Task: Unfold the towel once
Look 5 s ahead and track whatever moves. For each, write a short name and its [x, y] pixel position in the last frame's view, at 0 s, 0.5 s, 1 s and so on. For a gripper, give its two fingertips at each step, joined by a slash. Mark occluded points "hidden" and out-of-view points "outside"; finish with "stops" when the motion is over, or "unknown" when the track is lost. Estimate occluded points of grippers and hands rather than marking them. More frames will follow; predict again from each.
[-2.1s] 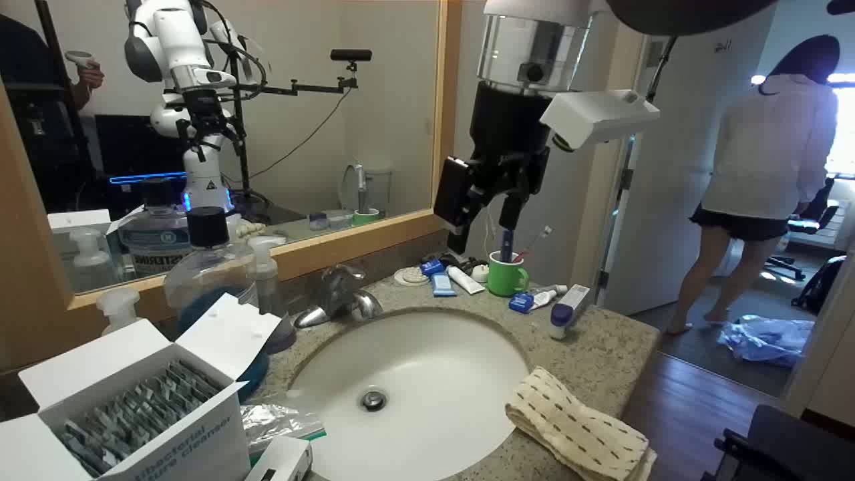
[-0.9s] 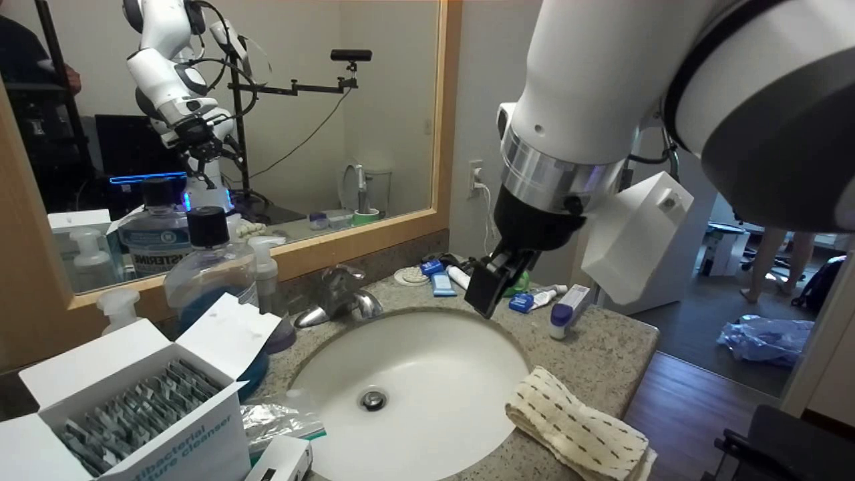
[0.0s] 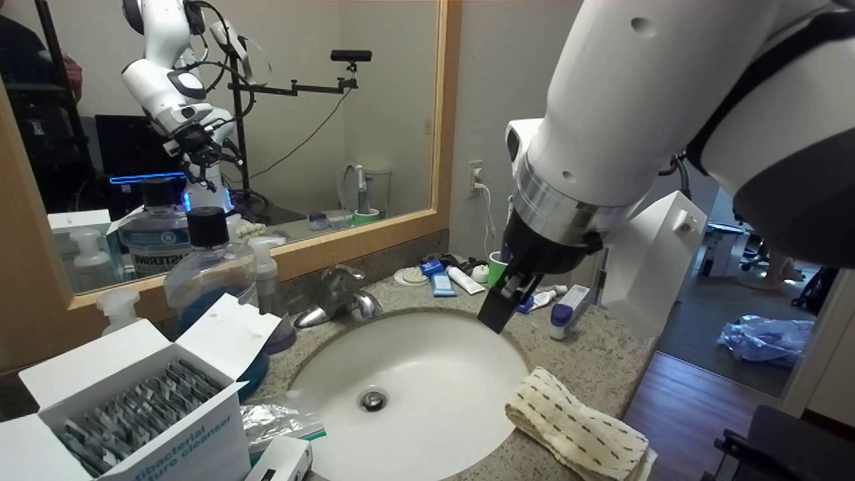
cream towel with dark dashes: [577, 429] [577, 429] [577, 429] [577, 429] [577, 429] [577, 429] [577, 429] [577, 429] [577, 430] [583, 435] [592, 438]
gripper: [527, 273]/[493, 323] [539, 277]/[506, 329] [552, 300]/[514, 351] [561, 336]/[526, 389] [564, 354]/[537, 415] [550, 366]/[530, 433] [541, 378]/[526, 434] [535, 388]/[521, 436] [527, 407]/[524, 417] [528, 418]/[528, 421] [557, 434]/[557, 437]

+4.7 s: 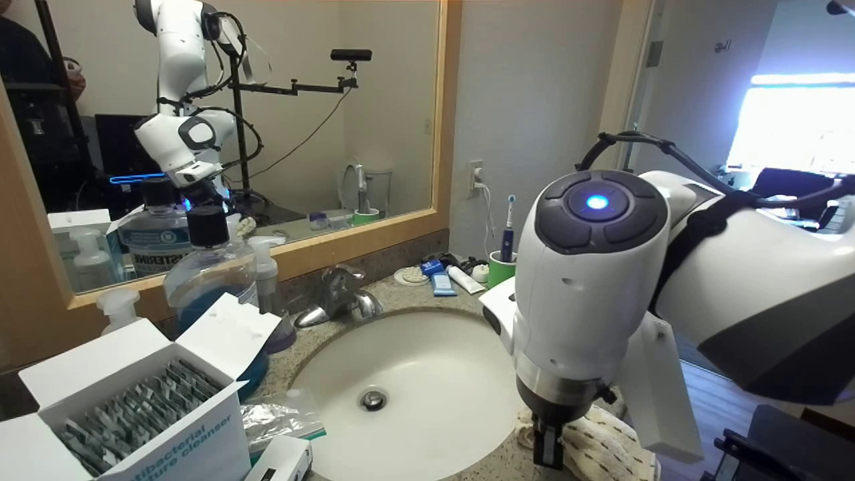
cream towel with dark dashes: [588, 440] [595, 437] [584, 433] [578, 427] [577, 417] [578, 403] [577, 401] [575, 400] [581, 405] stops
gripper: [540, 431]/[540, 434] [557, 418]/[558, 420] [547, 388]/[547, 390] [550, 365]/[550, 367] [564, 347]/[565, 348] [566, 327]/[567, 328] [566, 327]/[567, 328] [557, 332]/[558, 333] [570, 346]/[571, 347] [568, 347]/[569, 347] [557, 338]/[558, 339]

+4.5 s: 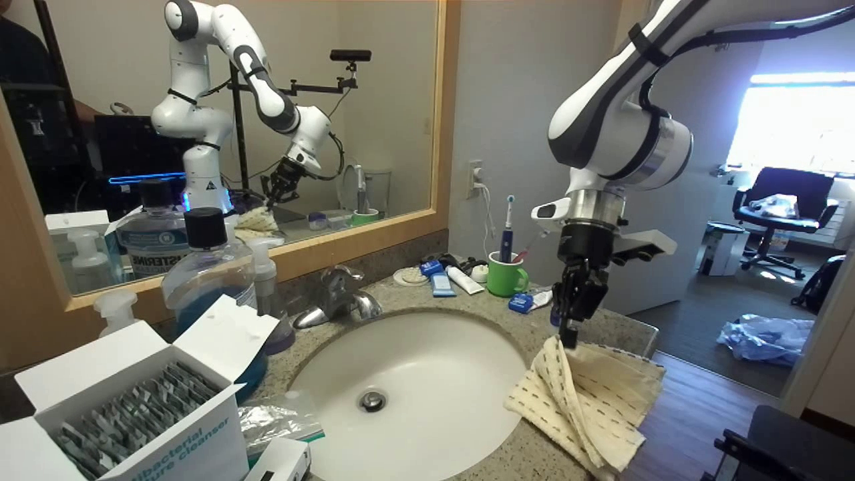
gripper: [567, 346]/[568, 346] [557, 338]/[558, 339] [564, 344]/[565, 345] [569, 338]/[569, 338] [567, 333]/[568, 334] [571, 346]/[571, 346] [567, 356]/[568, 356] [571, 347]/[585, 346] [587, 317]/[617, 326] [592, 314]/[636, 334] [572, 322]/[617, 354]

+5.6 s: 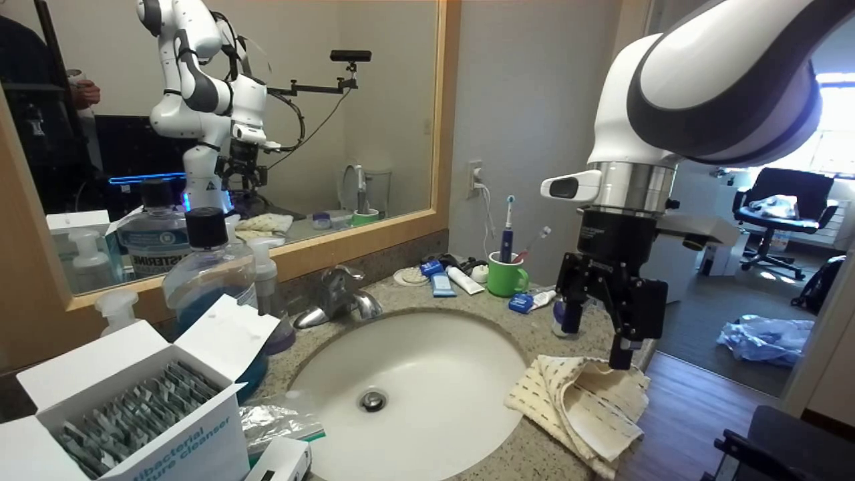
gripper: [571, 331]/[617, 364] [569, 351]/[612, 389] [566, 374]/[610, 416] [550, 377]/[597, 422] [562, 400]/[620, 444] [559, 400]/[621, 442] [548, 397]/[615, 436] [588, 415]/[669, 433] [580, 408]/[660, 417] [565, 414]/[641, 405] [567, 420]/[642, 408]

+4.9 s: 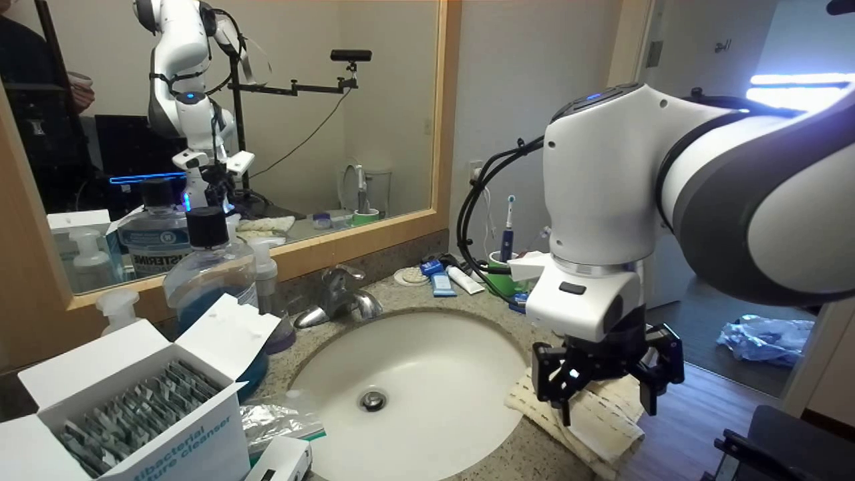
gripper: [567, 418]/[642, 407] [571, 426]/[639, 407] [562, 429]/[621, 403] [562, 440]/[619, 413] [577, 440]/[604, 427] [592, 433]/[594, 432] [610, 410]/[612, 409] [614, 392]/[615, 391] [610, 402]/[611, 400] [614, 403]/[615, 402] [619, 382]/[621, 381]

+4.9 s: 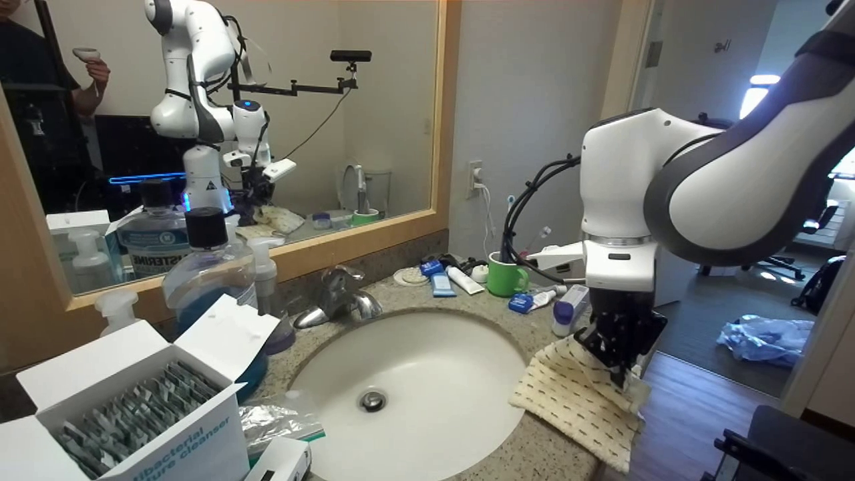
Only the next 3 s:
gripper: [619, 381]/[621, 380] [618, 381]/[620, 380] [608, 389]/[610, 389] [613, 367]/[615, 366] [626, 354]/[628, 354] [631, 374]/[647, 371] [608, 369]/[656, 361]

